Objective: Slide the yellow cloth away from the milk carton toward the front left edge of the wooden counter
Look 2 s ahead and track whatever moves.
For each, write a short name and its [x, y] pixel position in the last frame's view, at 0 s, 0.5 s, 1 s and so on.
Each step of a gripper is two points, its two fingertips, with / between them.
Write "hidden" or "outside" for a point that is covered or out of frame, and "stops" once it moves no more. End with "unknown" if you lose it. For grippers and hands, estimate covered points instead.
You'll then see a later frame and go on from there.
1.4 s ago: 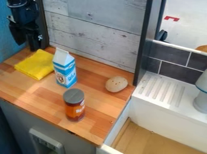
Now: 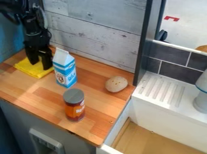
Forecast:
yellow cloth: [37, 63] [25, 75] [16, 79] [14, 79] [14, 79]
black robot gripper: [34, 64]/[47, 69] [20, 74]/[33, 80] [10, 76]/[25, 82] [11, 67]/[25, 72] [12, 49]/[27, 54]

